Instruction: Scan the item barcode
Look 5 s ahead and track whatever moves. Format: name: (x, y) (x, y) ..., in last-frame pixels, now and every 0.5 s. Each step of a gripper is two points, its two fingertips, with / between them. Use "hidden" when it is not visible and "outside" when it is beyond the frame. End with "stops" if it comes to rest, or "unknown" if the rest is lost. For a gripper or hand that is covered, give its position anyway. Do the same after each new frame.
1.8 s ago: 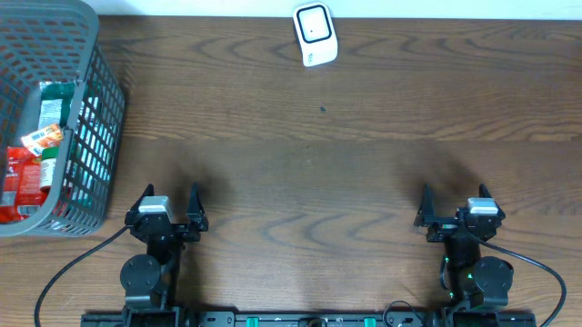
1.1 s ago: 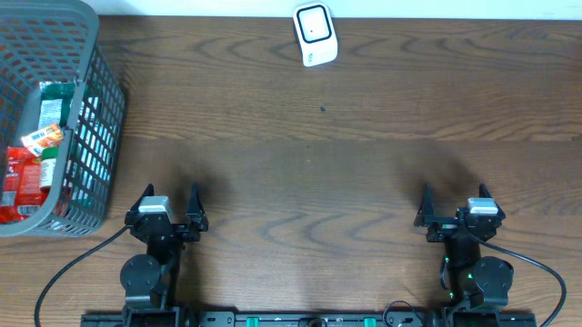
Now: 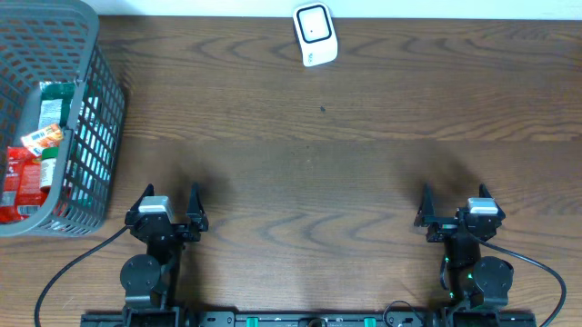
robot's left gripper: (153, 187)/(194, 185) (153, 187)/(194, 185) (153, 187)/(194, 185) (153, 187)/(194, 185) (153, 187)/(194, 185) (158, 197)/(197, 194) (148, 198)/(191, 191) (140, 137)/(186, 125) (122, 133)/(157, 119) (5, 172)/(39, 132) outside/(14, 109)
robot's right gripper: (426, 185)/(476, 186) (426, 185)/(476, 186) (426, 185)/(476, 186) (426, 185)/(476, 186) (426, 185)/(476, 186) (426, 185)/(476, 186) (425, 185)/(475, 186) (425, 185)/(475, 186) (417, 187)/(466, 183) (429, 166)/(480, 163) (402, 134)/(444, 134)

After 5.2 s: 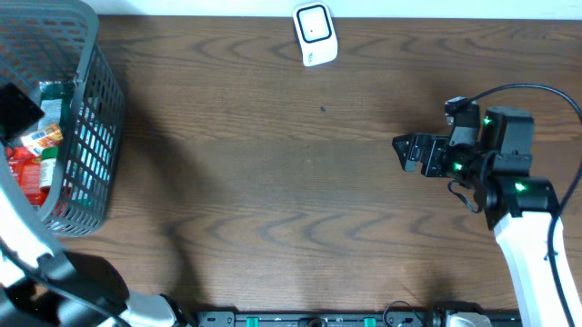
green-lidded jar: (52, 169) (52, 169) hidden hidden hidden hidden hidden hidden (187, 77) (329, 144) (332, 146)
robot's left gripper: outside/(30, 117) (26, 168)/(66, 144) (46, 183)/(83, 163) (46, 183)/(82, 163) (47, 188)/(82, 163) (61, 195)/(87, 174) (34, 168)/(58, 148) outside/(10, 64) (214, 98)/(246, 92) (315, 148)/(342, 152) (321, 155)/(354, 162)
robot's right gripper: (394, 141)/(432, 144) (388, 146)/(425, 151) (388, 149)/(424, 153) (388, 149)/(424, 154) (388, 151)/(424, 155) (388, 151)/(424, 155) (388, 151)/(424, 155) (388, 147)/(425, 151) (395, 148)/(433, 154) (413, 152)/(454, 164) (409, 158)/(448, 171)

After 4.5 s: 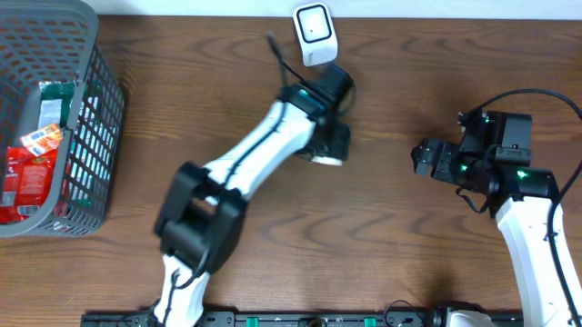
green-lidded jar: (329, 144) (332, 146) (335, 149) (338, 152) stops
robot's left gripper: (315, 148)/(342, 152) (321, 155)/(354, 162) (323, 151)/(356, 158) (315, 130)/(352, 138) (234, 99)/(277, 100) (15, 76)/(63, 45) outside/(25, 71) (30, 122)/(38, 92) (36, 142)/(36, 112) (41, 146)/(40, 116) (51, 144)/(51, 135)
robot's right gripper: (413, 152)/(454, 164) (409, 158)/(448, 171) (409, 158)/(448, 171) (408, 158)/(446, 171) (402, 158)/(440, 170) (384, 160)/(422, 168) stops

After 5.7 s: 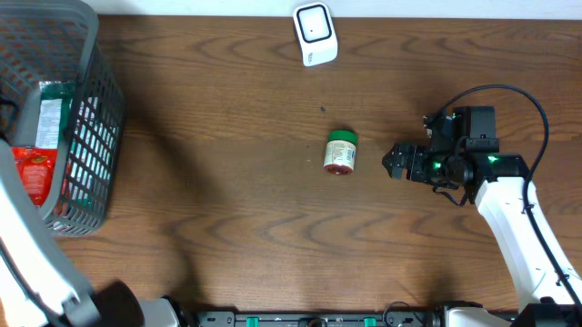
robot's left gripper: outside (159, 109)/(166, 104) (274, 149)/(281, 149) (295, 153)/(302, 153) (300, 152)/(308, 153) (298, 161)/(308, 161) (290, 158)/(319, 161) (279, 142)/(311, 144) (284, 144)/(316, 146) (289, 154)/(317, 156) (294, 155)/(312, 157)

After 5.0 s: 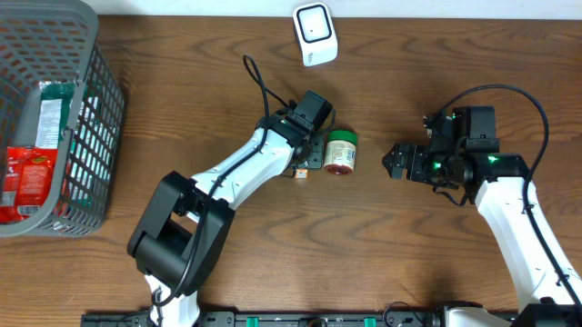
small orange box: (301, 161) (306, 157) (313, 160) stops
robot's left gripper: (294, 155)/(312, 157) (301, 152)/(311, 153) (303, 154)/(313, 154) (313, 160)/(323, 161) (306, 160)/(331, 161) (299, 153)/(326, 153) (286, 129)/(315, 128) (157, 70)/(197, 59) outside/(31, 82) outside/(25, 107) (9, 141)/(50, 111)

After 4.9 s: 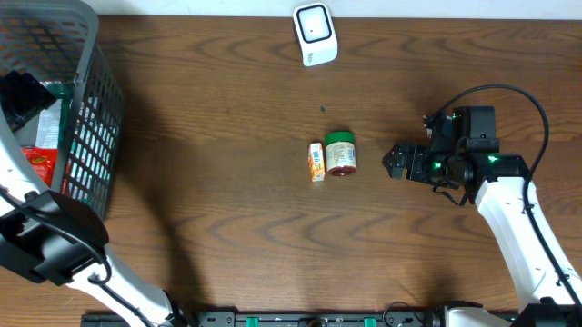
light teal packet: (88, 156) (88, 156) (88, 156) (88, 156) (88, 156) (88, 156) (89, 155) (91, 151) (94, 147) (87, 133) (50, 92)
robot's left gripper: (9, 138)/(46, 111) (30, 150)/(69, 121) (53, 162)/(89, 133) (78, 170)/(106, 144) (85, 164)/(108, 141) (58, 131)/(87, 108) (68, 140)/(98, 121) (85, 138)/(101, 126) (97, 135)/(105, 127) (95, 126)/(96, 125) (12, 81)/(14, 80)

